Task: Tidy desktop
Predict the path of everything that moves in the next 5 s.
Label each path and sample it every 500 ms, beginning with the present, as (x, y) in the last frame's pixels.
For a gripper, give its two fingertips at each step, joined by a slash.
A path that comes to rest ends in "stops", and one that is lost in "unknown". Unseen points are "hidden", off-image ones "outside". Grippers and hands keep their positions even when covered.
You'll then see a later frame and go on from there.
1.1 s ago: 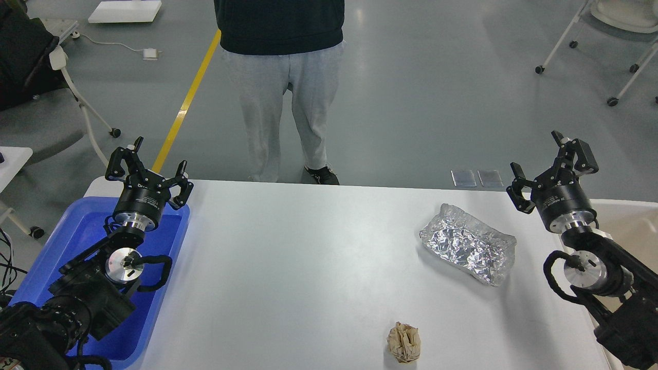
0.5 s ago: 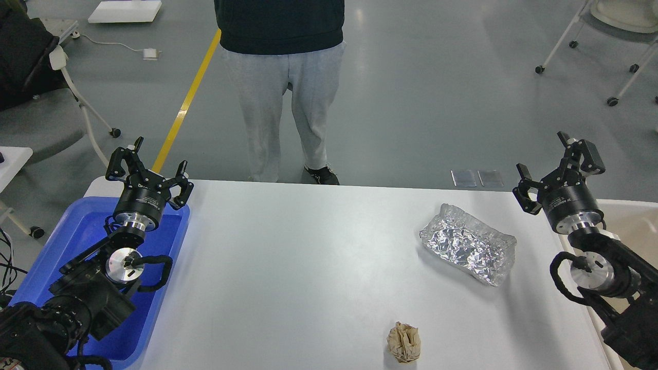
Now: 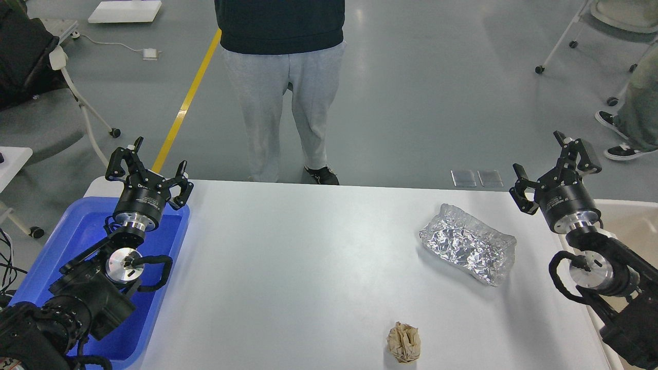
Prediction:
crumpled aluminum foil tray: (468, 244) (468, 244) (468, 244) (468, 244) (468, 244) (470, 246) (476, 254) (482, 236) (495, 210) (523, 182) (561, 157)
robot's right gripper: (566, 133)/(526, 161) (548, 140)/(517, 173) (495, 159)/(498, 197) (491, 216)/(525, 234) (492, 250)/(528, 262) (499, 255)/(521, 262) (509, 262)/(509, 262) (506, 248)/(506, 248) (532, 207)/(532, 207) (563, 173)/(563, 173) (603, 148)/(603, 148)

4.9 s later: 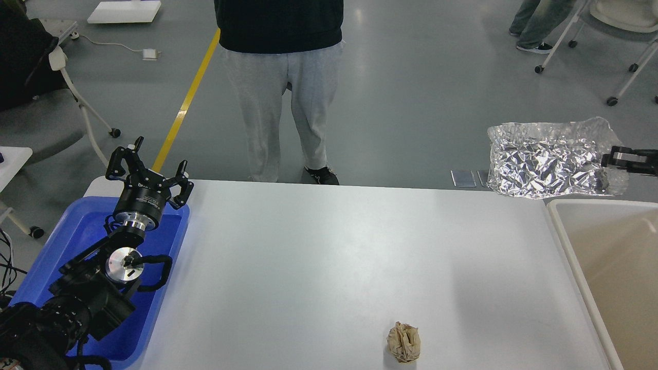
crumpled aluminum foil tray: (554, 158) (592, 157) (628, 160) (650, 194) (651, 236) (651, 271) hidden hidden hidden hidden hidden
robot's right gripper: (596, 150)/(596, 150) (635, 144)/(635, 144) outside outside outside outside outside outside outside outside/(636, 207) (598, 131)/(559, 165)

